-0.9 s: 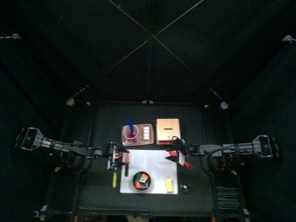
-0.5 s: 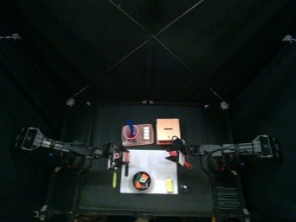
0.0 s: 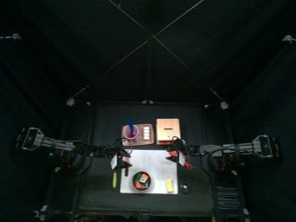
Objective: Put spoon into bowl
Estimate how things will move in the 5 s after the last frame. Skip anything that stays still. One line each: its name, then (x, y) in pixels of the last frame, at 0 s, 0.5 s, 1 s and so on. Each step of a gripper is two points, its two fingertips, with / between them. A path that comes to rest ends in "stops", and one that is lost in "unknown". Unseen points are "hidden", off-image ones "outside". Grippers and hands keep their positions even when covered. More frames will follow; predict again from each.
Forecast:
green-handled black spoon: (115, 174) (115, 174) (115, 174) (115, 174) (116, 174) (116, 177) (117, 176) (120, 171) (124, 176) (127, 181) (129, 186)
left gripper: (132, 165)/(131, 156) (122, 179)/(127, 175) (116, 183)/(124, 178) (114, 183)/(124, 179) (113, 184)/(122, 182) (112, 183)/(116, 182) (112, 181)/(116, 180) (116, 178)/(117, 175) (120, 183)/(122, 180) (123, 187)/(125, 185) (125, 191)/(127, 189)
right gripper: (165, 158)/(166, 150) (166, 159)/(167, 151) (166, 159)/(167, 151) (166, 159)/(167, 151) (166, 159)/(167, 151) (166, 159)/(167, 151) (166, 160)/(167, 152) (166, 160)/(167, 152) (165, 160)/(166, 152) (163, 161)/(165, 154) (161, 163)/(162, 156)

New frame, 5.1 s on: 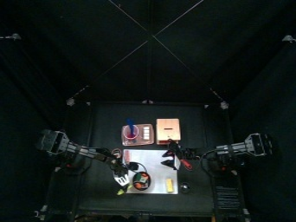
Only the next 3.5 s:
green-handled black spoon: (129, 187) (132, 183) (135, 178) (136, 176) stops
left gripper: (125, 192)/(128, 190) (128, 187)/(131, 185) (131, 182)/(133, 180) (133, 180)/(136, 178) (135, 180)/(141, 176) (136, 177)/(144, 171) (130, 170)/(138, 166) (136, 168)/(136, 160)

